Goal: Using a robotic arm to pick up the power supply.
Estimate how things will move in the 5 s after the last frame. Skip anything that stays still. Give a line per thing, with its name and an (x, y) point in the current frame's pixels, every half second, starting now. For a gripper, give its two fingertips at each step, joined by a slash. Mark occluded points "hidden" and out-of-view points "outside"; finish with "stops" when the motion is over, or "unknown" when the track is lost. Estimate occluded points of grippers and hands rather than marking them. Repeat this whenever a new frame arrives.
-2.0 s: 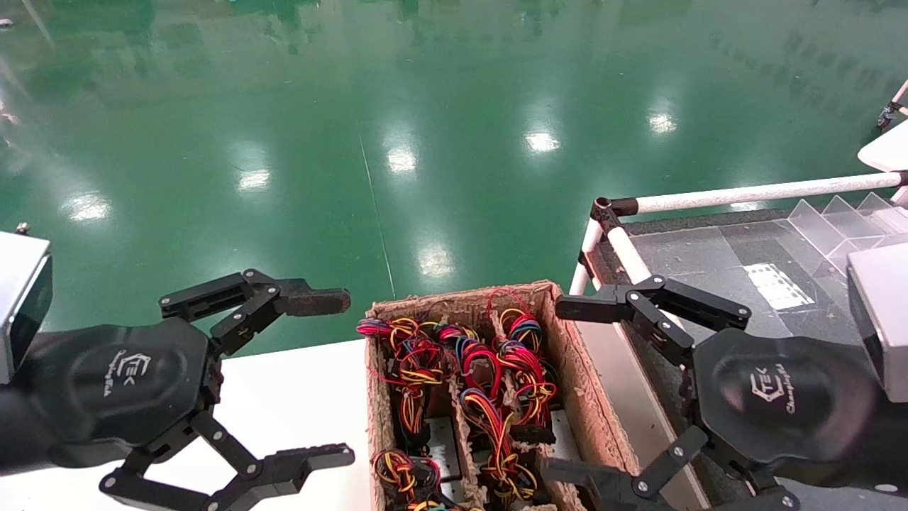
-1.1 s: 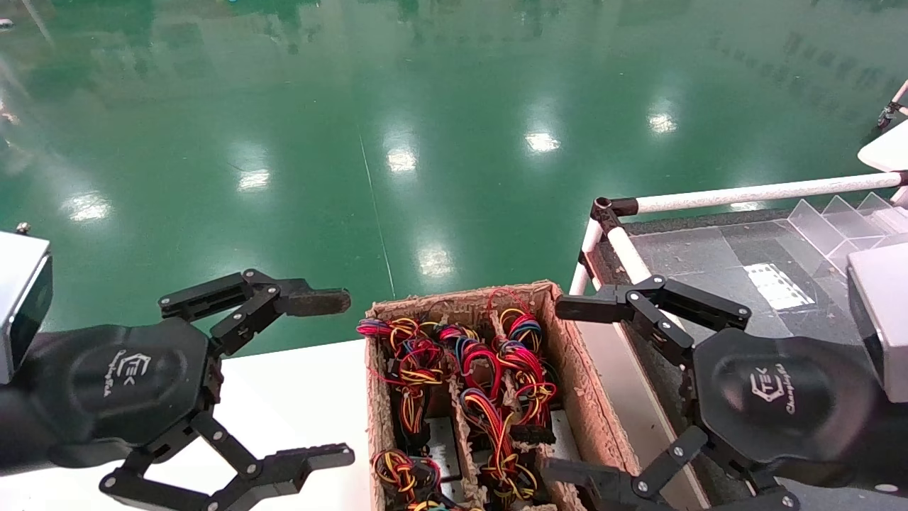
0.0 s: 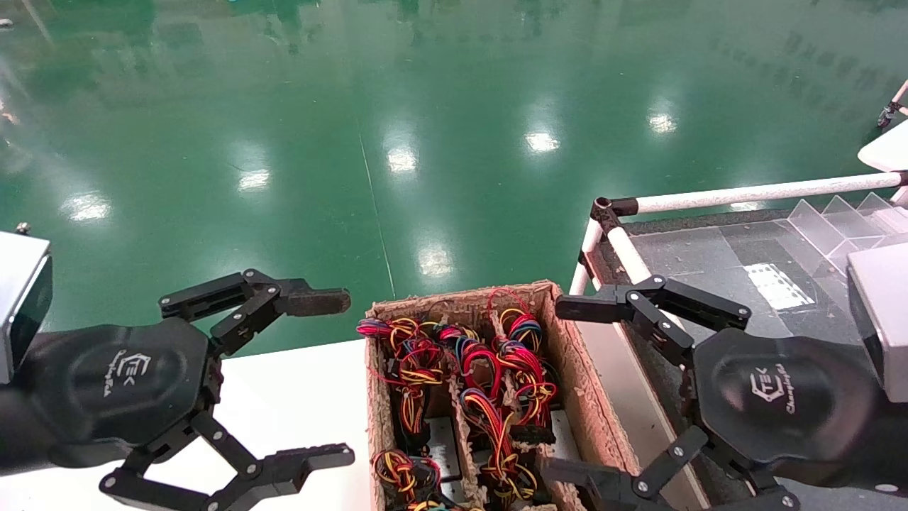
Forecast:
robot's left gripper: (352, 460)/(348, 300) (352, 460)/(348, 300) (354, 456)/(350, 302) (366, 433)/(362, 317) (378, 395)/(375, 345) (379, 375)/(379, 363) (379, 379)/(378, 359) (375, 406)/(372, 335) (361, 443)/(357, 310) (352, 458)/(349, 301) (352, 459)/(348, 300)
robot's right gripper: (575, 471)/(577, 345) (575, 471)/(577, 345) (575, 471)/(577, 345) (575, 471)/(577, 345) (575, 471)/(577, 345) (575, 471)/(577, 345) (575, 471)/(577, 345) (585, 439)/(593, 342) (585, 415)/(599, 349) (549, 409)/(561, 348) (535, 407)/(545, 354)

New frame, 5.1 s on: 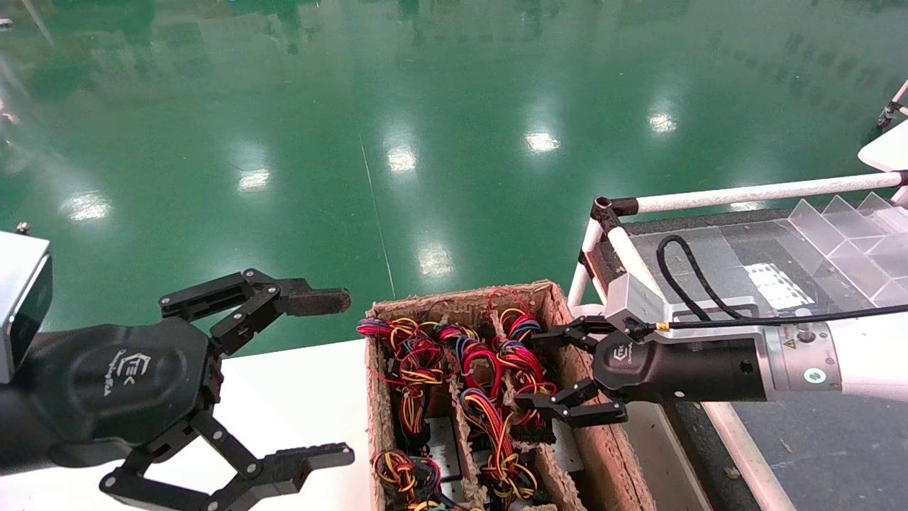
grey power supply with coloured cables: (543, 412) (543, 412) (543, 405) (549, 372) (583, 295) (645, 194) (667, 200) (688, 205) (709, 210) (678, 202) (659, 200)
robot's right gripper: (534, 405)/(544, 354) (530, 390)/(537, 362) (530, 372)/(532, 363) (543, 318)/(544, 312) (589, 188)/(591, 181) (688, 103)/(691, 96) (809, 86)/(814, 80) (819, 115)/(825, 110) (741, 125)/(745, 120) (687, 124)/(691, 119) (663, 122)/(666, 117)

